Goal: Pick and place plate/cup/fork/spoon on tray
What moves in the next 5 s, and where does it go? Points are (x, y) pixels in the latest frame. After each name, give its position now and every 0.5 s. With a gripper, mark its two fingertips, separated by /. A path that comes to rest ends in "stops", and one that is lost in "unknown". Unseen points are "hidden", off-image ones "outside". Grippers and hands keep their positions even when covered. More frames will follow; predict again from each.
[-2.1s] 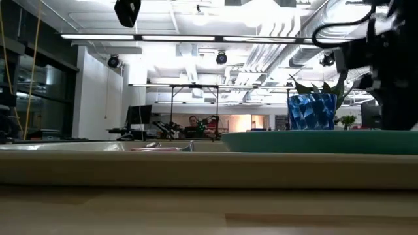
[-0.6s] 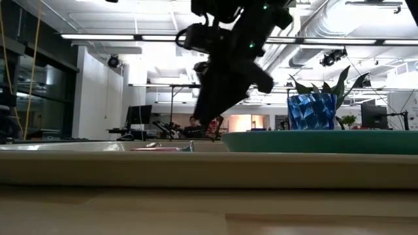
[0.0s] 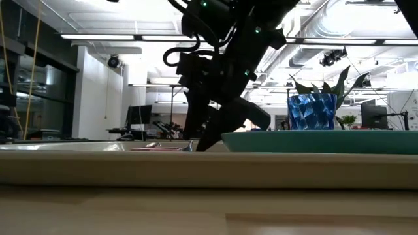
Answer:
red-handled fork: (165, 149) (163, 149) (149, 147) (178, 108) (204, 76) (210, 56) (205, 39) stops
robot's left gripper: outside outside outside outside outside outside (156, 59)/(156, 49) (172, 62)/(173, 42) (187, 47)/(187, 23) (188, 43)/(188, 23) (185, 34)/(185, 29)
robot's right gripper: (197, 149)/(185, 137) (195, 160)/(189, 153) (193, 151)/(193, 150) (219, 119)/(219, 119) (232, 67)/(232, 67) (233, 65)/(233, 65) (234, 52)/(234, 52) (232, 51)/(232, 51) (232, 52)/(232, 52) (231, 54)/(231, 54) (229, 54)/(229, 54)

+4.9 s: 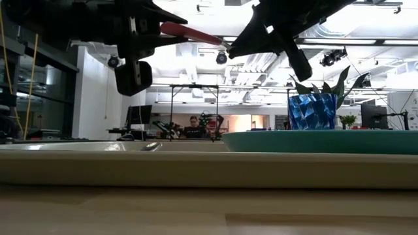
red-handled fork: (202, 37) (201, 39) (201, 39) (171, 44) (158, 70) (146, 98) (140, 107) (137, 129) (132, 146) (137, 149) (134, 149)
robot's left gripper: (186, 36)/(186, 26) (188, 42)/(188, 42) (183, 42)/(183, 42) (148, 53)/(148, 53) (137, 72)/(137, 72) (125, 101)/(125, 101) (112, 107)/(112, 107) (106, 131)/(106, 131) (105, 153)/(106, 152) (110, 162)/(116, 158) (109, 155)/(113, 152)
robot's right gripper: (229, 54)/(229, 54) (228, 55)/(226, 50) (229, 47)/(225, 29) (252, 35)/(250, 26) (266, 41)/(264, 36) (267, 45)/(265, 40) (263, 47)/(261, 44) stops

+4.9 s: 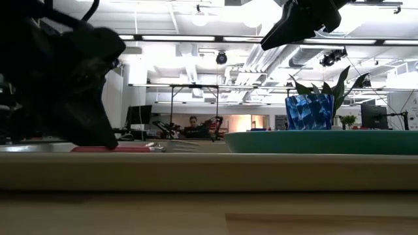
red-handled fork: (135, 149) (133, 149) (133, 149) (133, 149) (136, 149) (157, 150) (164, 149) stops
teal plate: (326, 142) (326, 142) (326, 142) (326, 142) (326, 142) (326, 142) (326, 142) (326, 142) (326, 142) (323, 142) (312, 142)
robot's left gripper: (112, 152)/(118, 149) (129, 108)/(130, 108) (185, 118)/(185, 118) (186, 139)/(186, 139) (184, 142)/(184, 142) (175, 142)/(175, 142) (167, 137)/(167, 137) (179, 59)/(179, 59) (159, 2)/(159, 2) outside outside
robot's right gripper: (263, 47)/(261, 44) (262, 46)/(261, 43) (260, 43)/(259, 41) (259, 44)/(258, 41) (259, 44)/(258, 41) (259, 44)/(258, 41) (259, 44)/(259, 41) (277, 61)/(272, 63) (252, 142)/(251, 142) (228, 136)/(228, 136) (201, 135)/(201, 135)

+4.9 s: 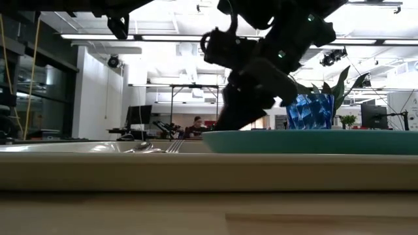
teal plate: (313, 142) (307, 142) (307, 142) (305, 142) stops
robot's left gripper: outside outside outside outside outside outside outside (133, 4)/(133, 4) outside outside (93, 25)/(93, 25)
robot's right gripper: (210, 142)/(210, 142) (187, 123)/(187, 123) (219, 137)/(219, 137) (191, 132)/(191, 132) (157, 90)/(157, 90) (234, 98)/(234, 98) (294, 39)/(294, 39) (323, 17)/(323, 17) (323, 26)/(323, 26) stops

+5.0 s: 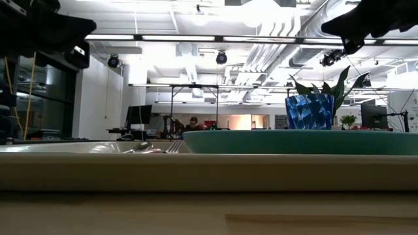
robot's right gripper: (322, 28)/(322, 28) (334, 25)/(334, 25) (342, 26)/(342, 26) (335, 55)/(335, 55) stops

